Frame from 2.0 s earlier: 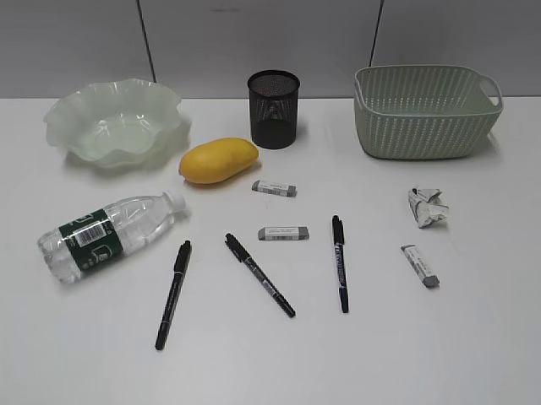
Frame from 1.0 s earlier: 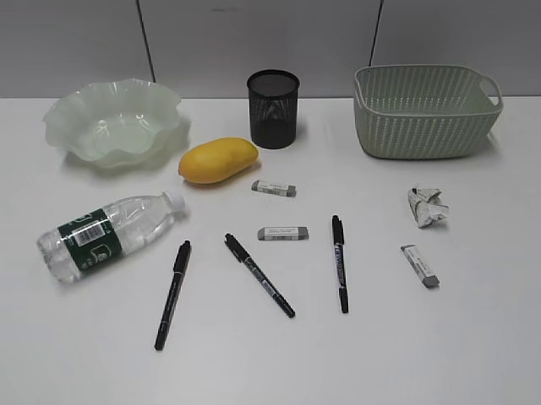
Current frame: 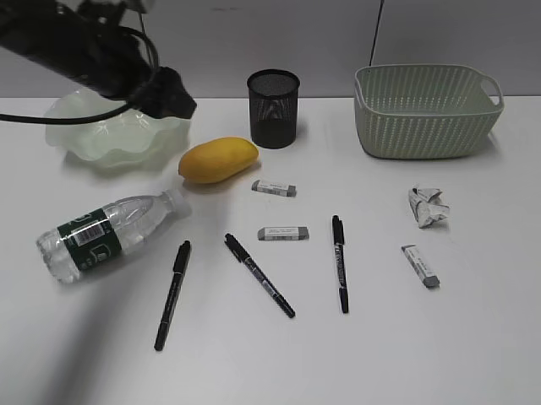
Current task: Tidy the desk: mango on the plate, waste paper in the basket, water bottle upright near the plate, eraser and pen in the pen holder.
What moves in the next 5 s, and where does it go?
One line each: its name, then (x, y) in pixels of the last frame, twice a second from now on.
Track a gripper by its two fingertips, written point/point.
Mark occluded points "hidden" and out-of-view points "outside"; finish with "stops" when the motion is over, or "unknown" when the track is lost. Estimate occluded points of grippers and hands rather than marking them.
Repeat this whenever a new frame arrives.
yellow mango: (218, 160) (218, 160) (218, 160) (222, 161) (198, 93) (169, 90) (141, 103) (155, 108) (176, 112) (182, 115) (180, 118)
pale green wavy plate: (113, 121) (113, 121) (113, 121) (113, 121) (113, 121) (113, 121) (113, 121) (126, 121) (141, 122) (150, 122) (156, 122)
robot's left gripper: (157, 95)/(193, 111) (200, 117)/(231, 138) (200, 144)/(229, 165) (211, 163)/(235, 182) (194, 103)/(221, 121) (122, 73)/(155, 85) (125, 105)/(156, 116) (152, 118)/(182, 128) (167, 120)/(198, 127) (180, 121)/(211, 130) (165, 119)/(196, 128)

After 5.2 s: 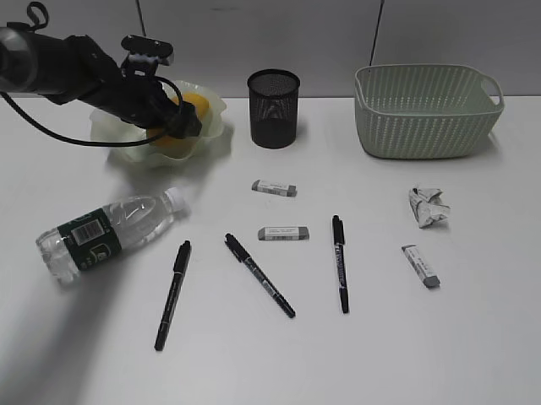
yellow mango: (178, 119) (184, 131) stops
crumpled waste paper: (429, 207) (429, 207) (429, 207) (429, 207) (429, 207) (429, 207) (429, 207) (429, 207) (432, 193) (437, 137) (423, 88)
robot's left gripper: (165, 120)/(197, 129) (160, 100)/(195, 109) (111, 38)/(150, 46) outside outside stops
robot's right gripper: outside outside outside outside outside outside outside (441, 202)/(482, 202) (411, 207)/(446, 210) (437, 108)/(441, 108) (403, 92)/(431, 91)

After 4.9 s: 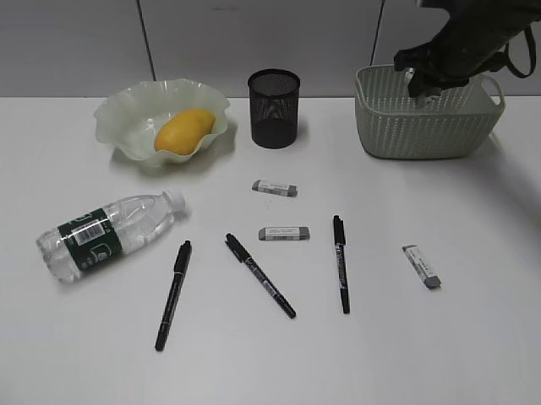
water bottle with green label: (110, 235) (110, 235) (110, 235) (110, 235) (110, 235) (110, 235) (110, 235) (110, 235) (103, 225) (63, 163) (66, 131)
robot's left gripper: outside outside outside outside outside outside (67, 171)/(104, 207) (107, 196)/(133, 230) (116, 216)/(133, 240) (73, 121)/(109, 133) (54, 124)/(94, 131)
robot's right gripper: (413, 88)/(423, 88) (425, 83)/(465, 80) outside outside stops

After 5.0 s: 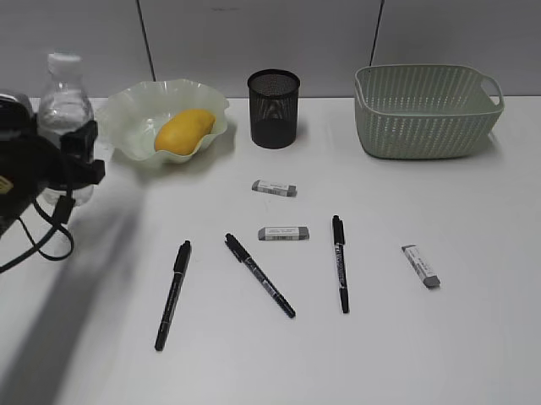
water bottle with green label: (66, 131) (98, 156) (103, 161) (103, 162) (96, 172) (89, 181) stops
robot's left gripper: (54, 124)/(94, 131) (87, 141)/(122, 145) (91, 148)/(125, 152) (90, 150)/(124, 154) (82, 157)/(122, 162) (74, 176)/(118, 182) (51, 125)/(99, 130) outside outside stops

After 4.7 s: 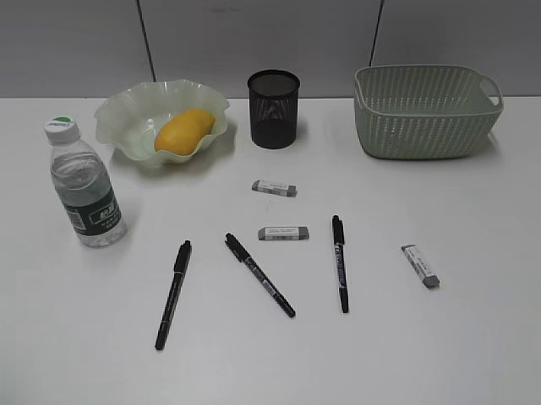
robot's right gripper: outside outside outside (452, 164)/(495, 162) (355, 196)/(392, 194) (351, 199)/(387, 198) (349, 205)/(386, 207) (338, 216)/(373, 218) (327, 235)/(363, 231) (323, 228)/(358, 224) (326, 235)/(355, 231)

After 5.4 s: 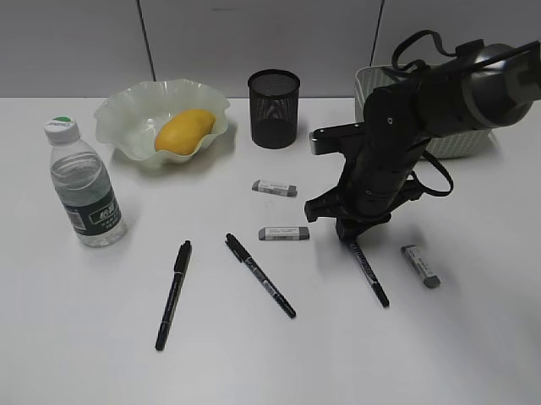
black marker pen: (363, 263) (351, 230) (312, 100) (285, 32) (274, 41) (273, 79) (273, 97) stops
robot's right gripper: (341, 233)/(351, 231) (330, 197)/(339, 195) (296, 43)/(306, 42) outside outside (271, 10)/(280, 8) (257, 20)/(295, 14) outside (458, 181)/(507, 163) (423, 183)/outside outside

